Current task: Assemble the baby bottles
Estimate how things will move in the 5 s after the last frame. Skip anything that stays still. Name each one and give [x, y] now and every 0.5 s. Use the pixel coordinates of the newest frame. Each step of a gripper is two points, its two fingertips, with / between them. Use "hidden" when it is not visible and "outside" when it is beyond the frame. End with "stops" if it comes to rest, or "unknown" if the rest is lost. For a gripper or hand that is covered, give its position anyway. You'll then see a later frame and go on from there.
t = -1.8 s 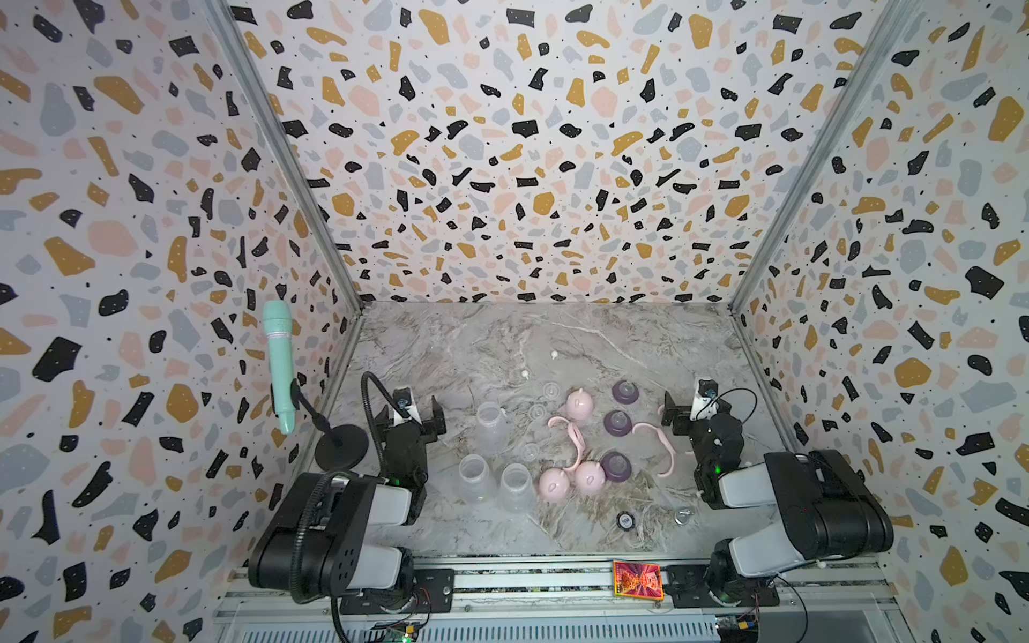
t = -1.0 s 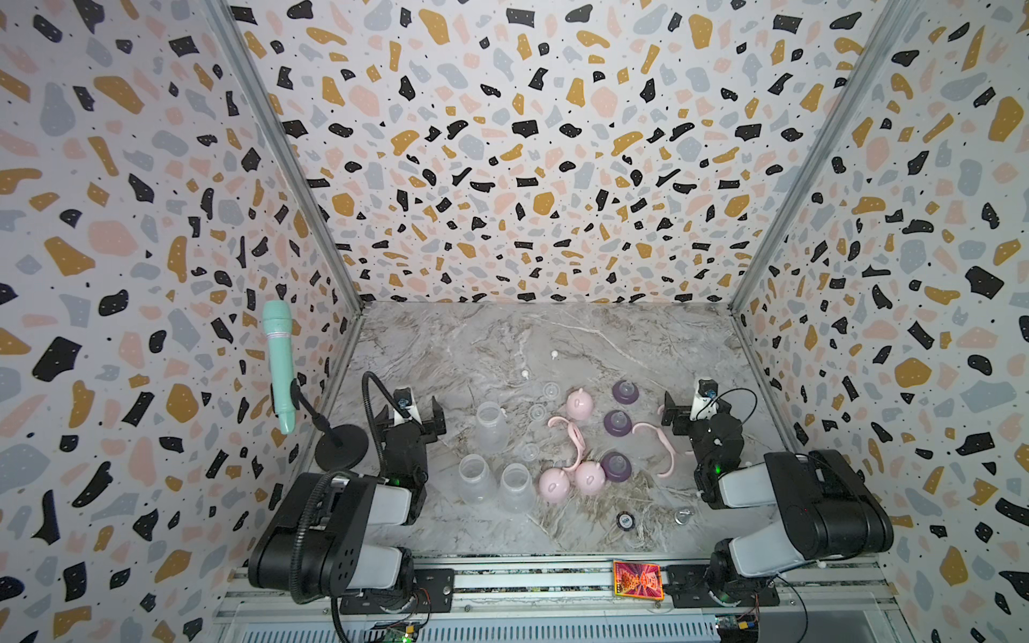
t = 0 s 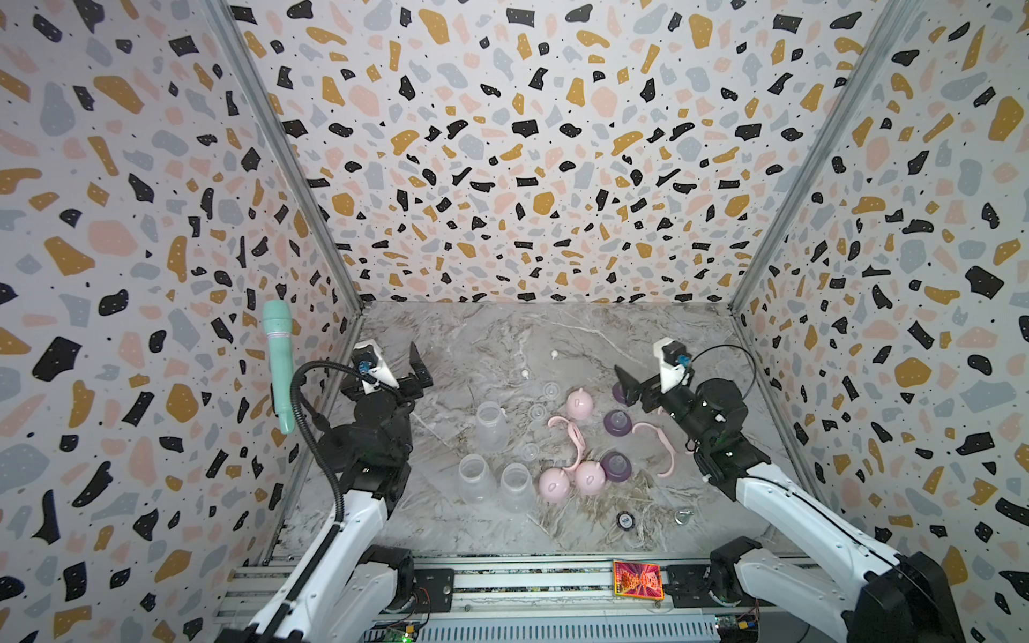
clear baby bottle: [516, 487] [516, 487] [516, 487] [534, 458] [552, 429] [563, 408] [565, 399] [563, 395] [550, 392] [529, 384] [519, 382]
robot's left gripper: [362, 361]/[412, 348] [384, 371]/[433, 365] [389, 380]/[438, 378] [391, 383]/[438, 382] [409, 375]/[453, 381] [512, 380]/[545, 415] [536, 380]/[566, 417] [549, 383]/[572, 416] [536, 380]/[563, 411] [507, 380]/[539, 402] [498, 380]/[531, 401]
robot's right gripper: [619, 366]/[658, 347] [520, 473]/[533, 427] [511, 502]/[520, 457] [504, 505]/[512, 470] [522, 478]/[531, 454] [570, 374]/[586, 356] [563, 387]/[571, 368] [562, 390]/[565, 371] [553, 405]/[561, 378] [614, 390]/[637, 389] [654, 451]/[669, 455]

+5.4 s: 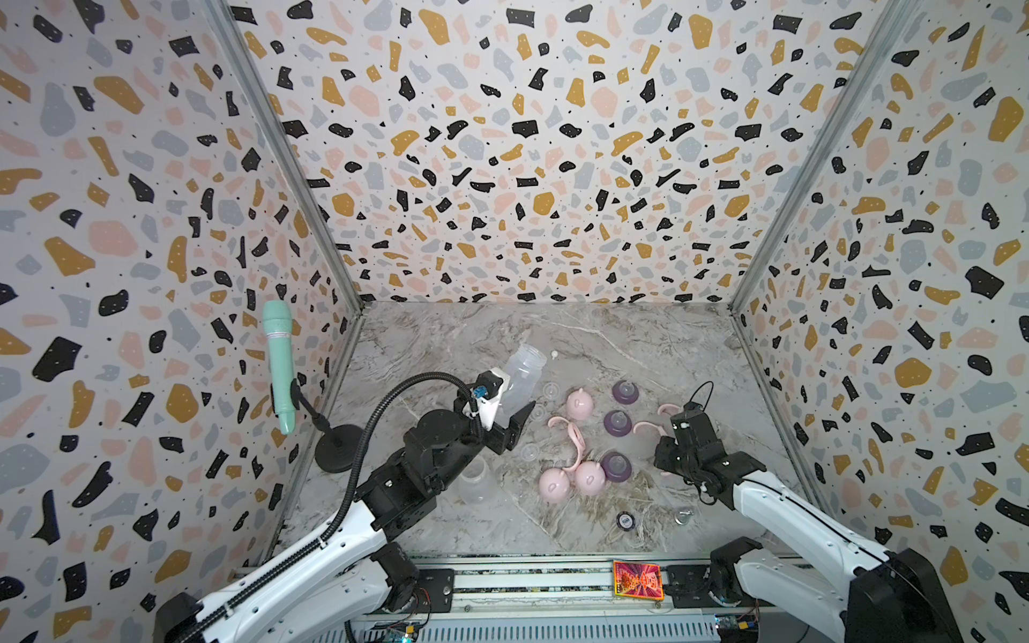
clear baby bottle: [518, 383] [526, 388] [534, 394] [546, 403] [557, 413] [559, 413] [562, 405] [553, 389] [532, 387] [508, 399] [499, 405]
pink handle ring: [656, 445] [657, 426] [658, 407] [636, 392] [594, 391] [580, 397] [574, 392] [561, 376] [540, 375] [515, 388] [508, 395]
robot's left gripper: [497, 380]/[530, 402] [499, 382]/[531, 404] [500, 383]/[532, 406] [535, 401]/[558, 431] [552, 406]/[571, 440] [557, 406]/[574, 441] [562, 406]/[578, 438] [552, 386]/[573, 416] [519, 378]/[548, 405] [494, 389]/[525, 415] [486, 398]/[517, 425]
robot's right gripper: [659, 449]/[673, 453] [668, 462]/[683, 468] [676, 460]/[680, 462] [641, 373]/[644, 373] [584, 378]/[587, 374] [579, 381]/[583, 377] [573, 385]/[577, 381] [560, 403]/[581, 381] [589, 402]/[613, 383] [592, 436]/[618, 424] [563, 399]/[578, 388]

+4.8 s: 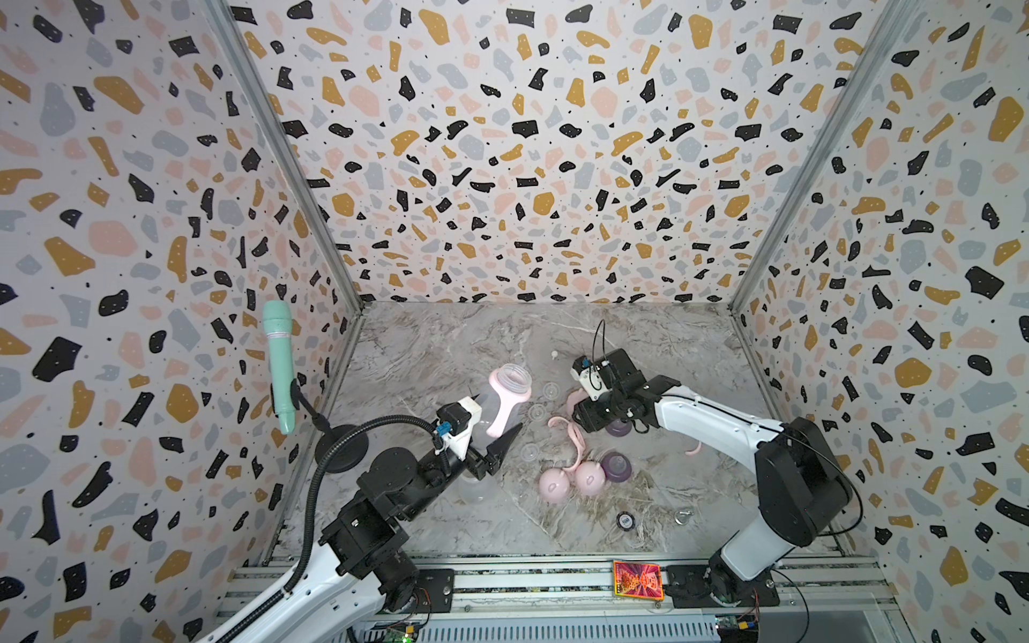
clear nipple with straw: [553, 386] [553, 386] [553, 386] [552, 385] [549, 372] [548, 353] [529, 358] [527, 357] [527, 358] [524, 364] [527, 375]
robot's right gripper: [575, 418]/[594, 407] [560, 394]/[571, 384] [547, 386]/[555, 377] [547, 395]/[552, 389] [549, 375]/[551, 372] [556, 341]/[559, 337] [530, 356]/[533, 350] [531, 355]/[533, 349] [529, 361]/[530, 354] [527, 362]/[528, 355] [525, 377]/[525, 370]

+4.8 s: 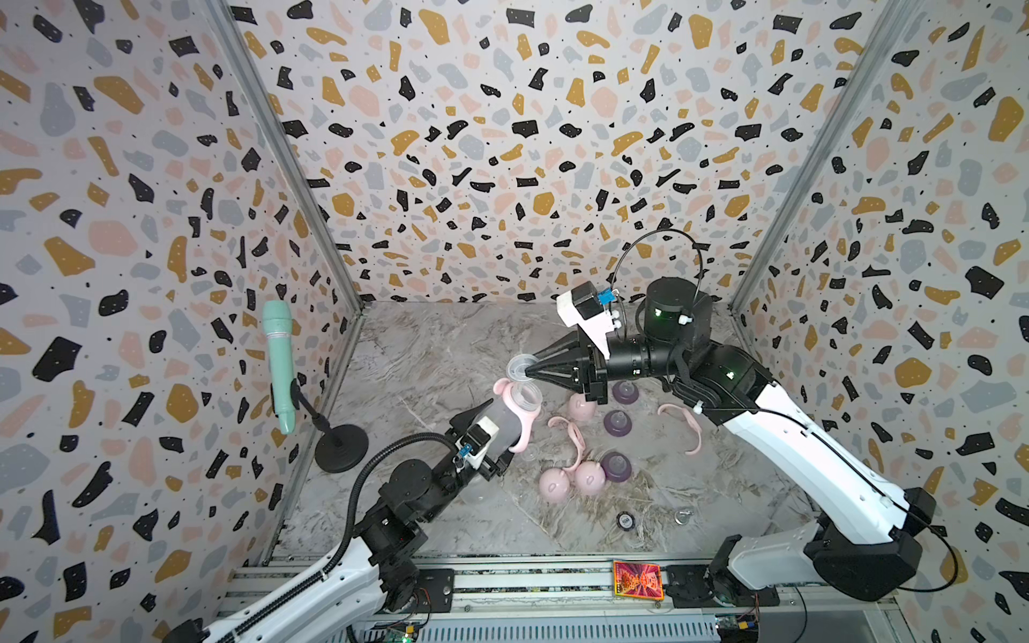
clear baby bottle: [508, 418] [502, 420] [506, 422] [509, 424] [510, 426] [510, 427] [512, 429] [513, 431] [513, 432] [518, 435] [524, 438]
pink handle ring: [519, 410] [511, 412] [517, 414] [520, 417] [521, 419] [522, 419] [524, 421] [524, 423] [524, 424] [531, 428] [538, 432]
clear nipple with straw: [521, 370] [535, 383] [530, 394] [530, 402] [534, 406] [535, 407] [535, 409] [534, 413] [532, 413] [539, 418] [546, 423]
robot's left gripper: [493, 401]/[523, 429] [489, 399]/[521, 429] [497, 402]/[527, 434] [496, 404]/[526, 435] [497, 405]/[526, 437] [497, 406]/[526, 437] [499, 408]/[527, 439] [500, 411]/[527, 443] [500, 414]/[527, 445] [504, 414]/[530, 447] [514, 418]/[537, 454]
robot's right gripper: [526, 371]/[526, 364] [540, 383]/[539, 379] [538, 401]/[537, 397] [524, 400]/[525, 386] [527, 389]/[532, 369] [553, 381]/[558, 363] [551, 404]/[557, 388] [542, 416]/[544, 405] [537, 408]/[540, 398] [542, 402]/[546, 392] [546, 399]/[551, 386]

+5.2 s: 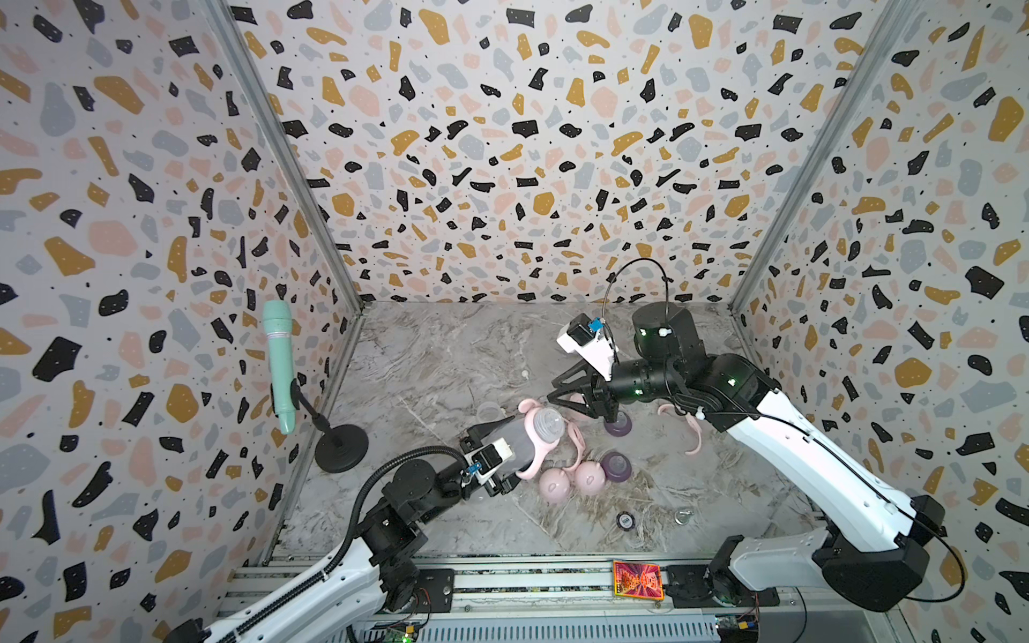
clear baby bottle: [526, 439] [506, 423] [501, 418] [496, 412] [494, 403] [488, 397] [487, 391] [498, 388] [533, 402] [552, 421] [555, 426]
pink handle ring: [540, 434] [518, 418] [512, 411] [507, 403] [503, 395] [498, 385] [494, 380] [504, 378] [541, 396] [564, 416] [569, 422]
clear nipple with straw: [548, 424] [524, 405] [519, 397] [513, 388] [510, 379] [501, 369] [495, 362] [507, 360] [551, 382] [577, 407] [582, 413]
purple screw collar: [616, 466] [616, 466] [616, 466] [616, 466] [616, 466] [619, 466] [618, 448] [615, 403] [590, 373] [588, 384] [591, 402]
robot's left gripper: [514, 418]/[537, 454] [497, 405]/[526, 437] [489, 399]/[520, 428] [485, 397]/[517, 425] [483, 390]/[517, 416] [477, 386]/[512, 407] [472, 380]/[509, 400] [482, 382]/[517, 403] [515, 387]/[543, 418] [544, 405]/[560, 444] [546, 408]/[561, 448]
robot's right gripper: [548, 398]/[553, 385] [597, 391]/[625, 378] [607, 455]/[637, 446] [604, 459]/[633, 454] [604, 466]/[632, 459] [608, 469]/[636, 462] [613, 472]/[639, 466] [611, 426]/[638, 420] [579, 378]/[589, 357] [583, 399]/[588, 376] [587, 414]/[592, 392]

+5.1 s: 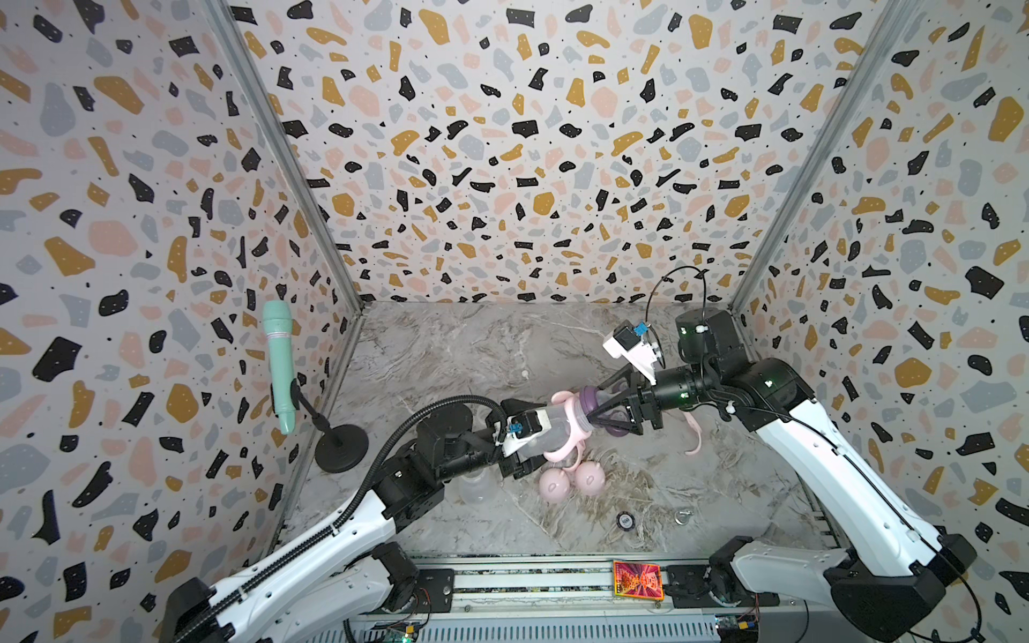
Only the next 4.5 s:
clear baby bottle: [555, 426] [555, 426] [552, 436] [550, 449] [544, 443] [529, 401] [546, 405] [559, 430] [568, 457] [568, 457]
pink handle ring: [569, 423] [569, 424] [566, 435] [565, 449] [559, 443] [546, 398] [567, 403] [577, 431] [582, 461] [582, 460]
clear nipple with straw: [582, 413] [582, 415] [580, 427] [580, 443] [576, 438] [561, 395] [584, 399] [599, 427] [609, 458] [609, 458]
purple screw collar: [592, 405] [585, 413] [583, 427] [583, 443] [579, 438] [561, 395] [584, 399] [597, 427] [606, 458] [606, 458]
robot's left gripper: [546, 408]/[561, 449] [547, 411]/[561, 451] [540, 418]/[552, 459] [541, 429]/[549, 470] [540, 428]/[548, 470] [511, 379]/[527, 410] [532, 377]/[551, 412] [569, 422]/[572, 467] [568, 434]/[569, 479] [569, 435]/[569, 480]
robot's right gripper: [588, 417]/[592, 396] [584, 425]/[587, 404] [576, 439]/[578, 418] [575, 458]/[579, 433] [570, 460]/[576, 433] [548, 393]/[558, 395] [565, 374]/[588, 354] [597, 469]/[603, 416] [598, 480]/[605, 426] [594, 479]/[601, 432]

